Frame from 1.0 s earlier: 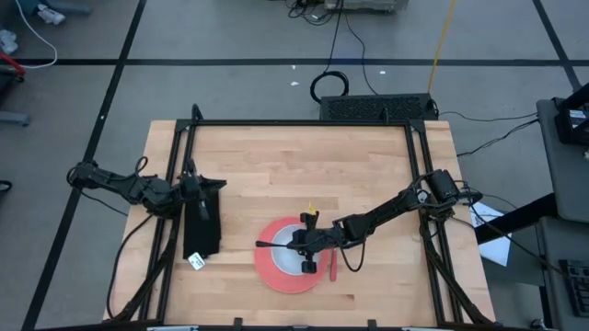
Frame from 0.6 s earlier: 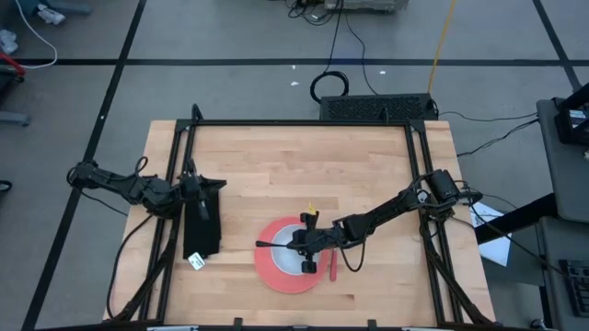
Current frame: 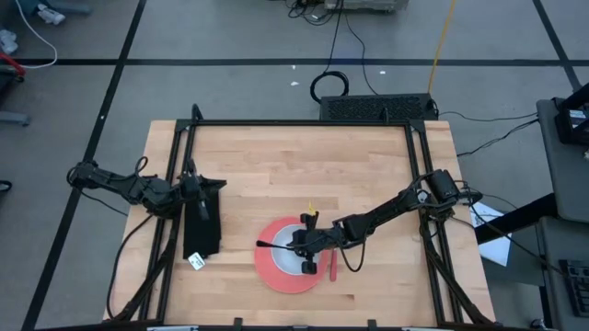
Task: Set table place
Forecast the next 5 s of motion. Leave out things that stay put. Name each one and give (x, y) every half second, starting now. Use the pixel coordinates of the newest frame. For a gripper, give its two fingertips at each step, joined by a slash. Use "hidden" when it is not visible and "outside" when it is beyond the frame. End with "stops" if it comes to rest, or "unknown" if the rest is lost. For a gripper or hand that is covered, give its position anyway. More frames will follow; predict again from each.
robot's left gripper: (227, 180)/(227, 182) (227, 180)/(227, 182) (227, 179)/(227, 181) (228, 183)/(228, 184) (228, 190)/(228, 190) (227, 183)/(227, 183) (226, 169)/(226, 169) (228, 165)/(228, 166) (230, 171)/(230, 172) stops
robot's right gripper: (287, 248)/(287, 246) (285, 248)/(285, 246) (289, 242)/(289, 242) (318, 216)/(318, 216) (347, 204)/(347, 204) (358, 196)/(358, 196) (356, 189)/(356, 189) (359, 186)/(359, 186) (362, 187)/(362, 187) (366, 187)/(366, 187) (368, 189)/(368, 189)

